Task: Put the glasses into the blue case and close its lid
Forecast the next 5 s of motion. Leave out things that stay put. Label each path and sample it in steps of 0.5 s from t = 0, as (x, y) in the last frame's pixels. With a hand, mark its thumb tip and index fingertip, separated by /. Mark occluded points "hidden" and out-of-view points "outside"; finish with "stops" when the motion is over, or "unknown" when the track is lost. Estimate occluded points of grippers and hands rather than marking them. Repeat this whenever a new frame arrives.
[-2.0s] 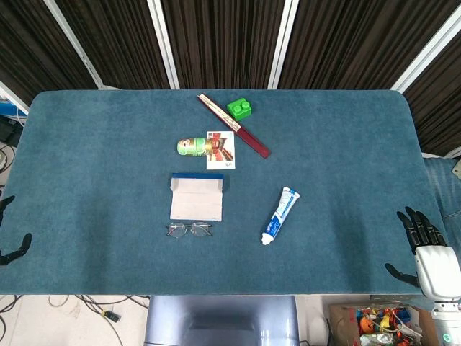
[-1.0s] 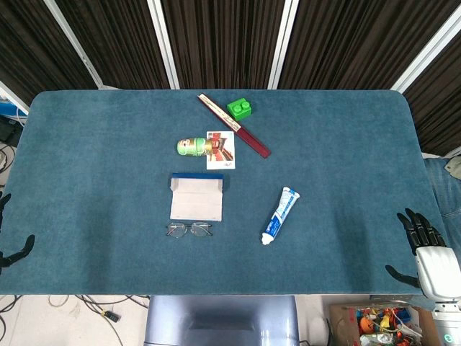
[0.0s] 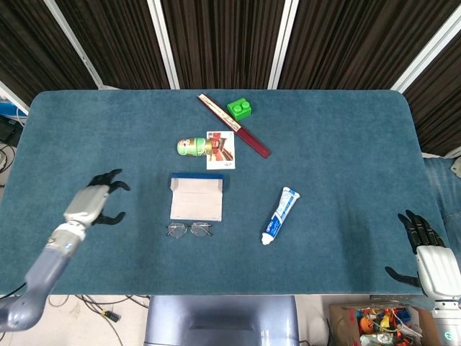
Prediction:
wire-rimmed glasses: (189, 230) (189, 230) (189, 230) (189, 230) (189, 230) (189, 230) (189, 229) (188, 228) (187, 227) (186, 227) (188, 218)
left robot hand: (125, 213)/(130, 190) (163, 219)/(168, 204) (178, 226)/(182, 214) (185, 228)/(189, 219) (188, 228)/(191, 222) (188, 228)/(190, 222) (186, 228)/(189, 222) (185, 228)/(187, 223) (184, 228)/(186, 223) (183, 228)/(185, 223) (186, 219)/(188, 213)

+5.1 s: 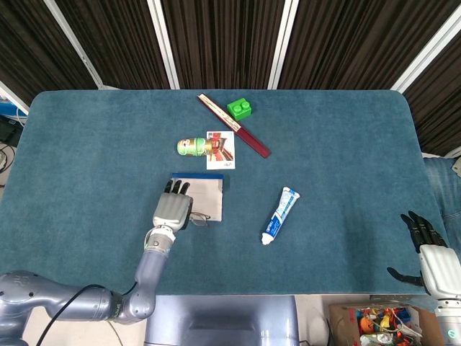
wire-rimmed glasses: (188, 216) (199, 205) (200, 197) (198, 194) (197, 191) stops
left robot hand: (186, 218)/(189, 212) (197, 207)/(200, 201) (197, 200)/(200, 193) (195, 196)/(197, 190) (194, 193)/(196, 187) (195, 192)/(198, 185) (199, 193)/(202, 177) (194, 192)/(198, 171) (202, 213)/(207, 183) (200, 219)/(205, 188) (198, 218)/(202, 188)

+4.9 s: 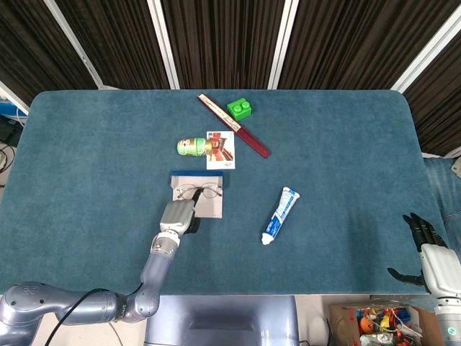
left robot hand: (198, 218)/(202, 188) (198, 217)/(202, 187) (197, 218)/(201, 188) (194, 217)/(198, 187) (194, 215)/(197, 185) (193, 211)/(197, 181) (193, 207)/(196, 178) (194, 205)/(197, 177) (194, 220)/(200, 184) (179, 225)/(192, 184) (186, 226)/(197, 187)

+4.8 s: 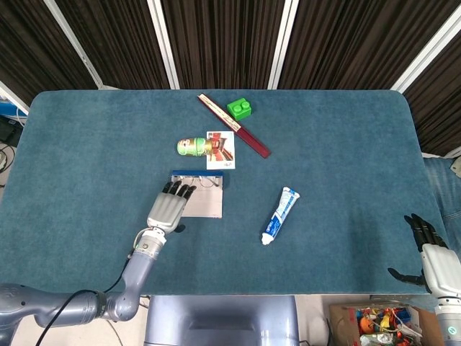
blue glasses case: (197, 194) (197, 194) (197, 194) (197, 192) (197, 191) (199, 184) (200, 180) (200, 179) (200, 178) (198, 181) (189, 192)
left robot hand: (184, 226)/(195, 186) (188, 226)/(200, 188) (189, 222)/(201, 190) (191, 218)/(200, 187) (192, 215)/(199, 192) (192, 205)/(199, 185) (192, 199)/(198, 180) (191, 197)/(197, 179) (189, 196)/(195, 180) (185, 198)/(190, 181) (172, 205)/(176, 188)

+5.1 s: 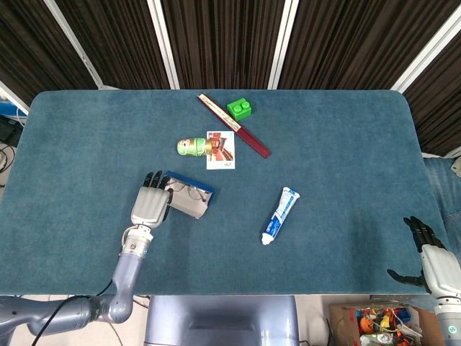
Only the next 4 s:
left robot hand: (168, 207)/(171, 190) (171, 208)/(174, 192) (176, 201)/(181, 184) (177, 195)/(181, 178) (178, 192)/(182, 175) (179, 188)/(184, 170) (177, 187)/(184, 156) (138, 208)/(143, 170) (115, 220)/(119, 179)

